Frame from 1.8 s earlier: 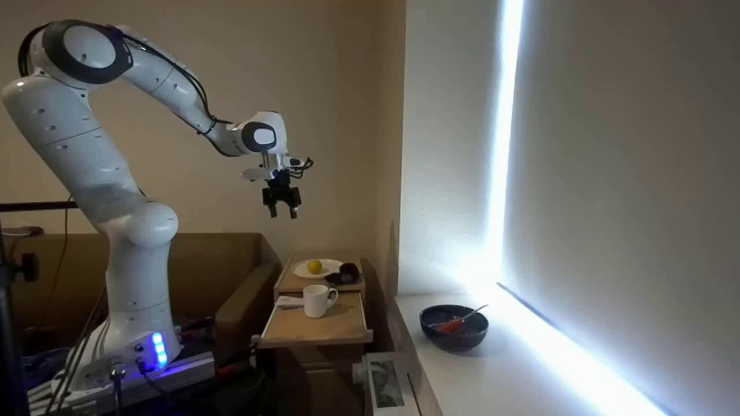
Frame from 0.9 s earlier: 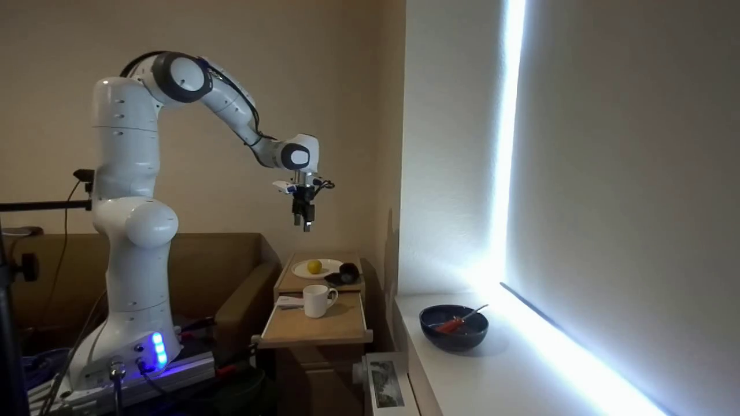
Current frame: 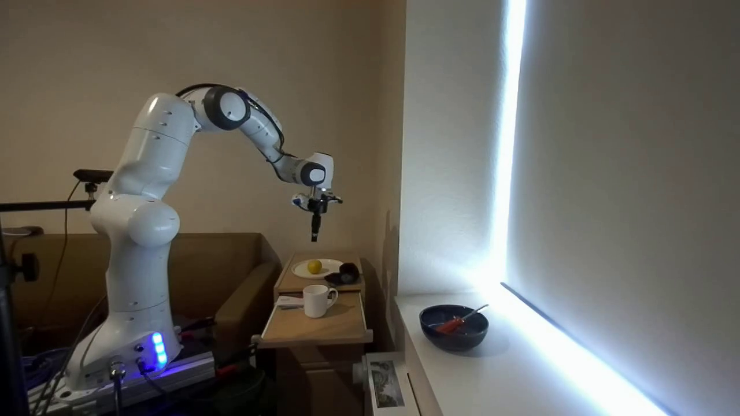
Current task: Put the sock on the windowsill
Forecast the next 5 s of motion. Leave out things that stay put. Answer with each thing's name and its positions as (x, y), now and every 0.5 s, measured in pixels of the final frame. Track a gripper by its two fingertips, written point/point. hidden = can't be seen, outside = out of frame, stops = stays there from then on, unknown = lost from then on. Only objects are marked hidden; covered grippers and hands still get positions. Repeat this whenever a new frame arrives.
gripper: (315, 242)/(315, 236) (327, 239)/(332, 231) (328, 245)/(336, 237) (337, 257)/(346, 248) (339, 262)/(349, 253) (342, 266)/(352, 256) (343, 267)/(354, 258) (340, 266)/(351, 259) (337, 268)/(349, 261) stops

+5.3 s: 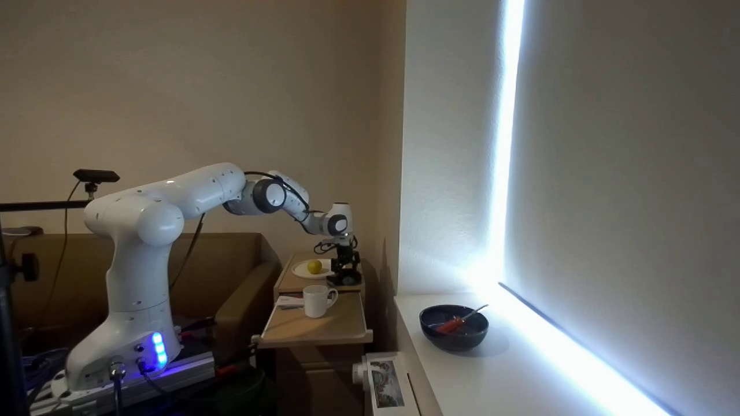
dark sock: (343, 275) (346, 276) (347, 276) (353, 276) (361, 275) (369, 274) (373, 277) (375, 285) (386, 284) (397, 282) (405, 285)
gripper: (340, 279)/(354, 273) (344, 280)/(354, 276) (347, 280)/(349, 279) (353, 278)/(355, 278) (366, 273)/(368, 272) (374, 272)/(376, 272) (371, 272)/(373, 272) (368, 292)/(370, 292) (382, 311)/(385, 311) (404, 285)/(407, 285) (401, 284)/(404, 284)

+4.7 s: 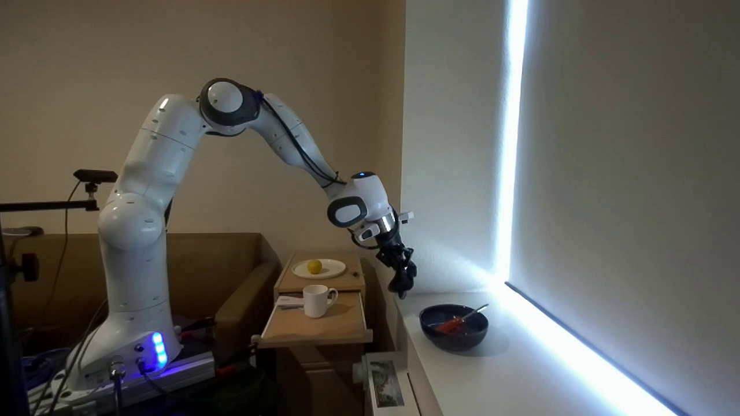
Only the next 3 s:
dark sock: (401, 282) (407, 287) (412, 292) (415, 300) (416, 302) (422, 302) (424, 302)
gripper: (402, 276)/(405, 276) (405, 288)/(407, 288) (416, 289)/(418, 289) (418, 295)/(420, 296) (420, 298)/(422, 299) (425, 296)/(433, 299) (420, 283)/(438, 289)

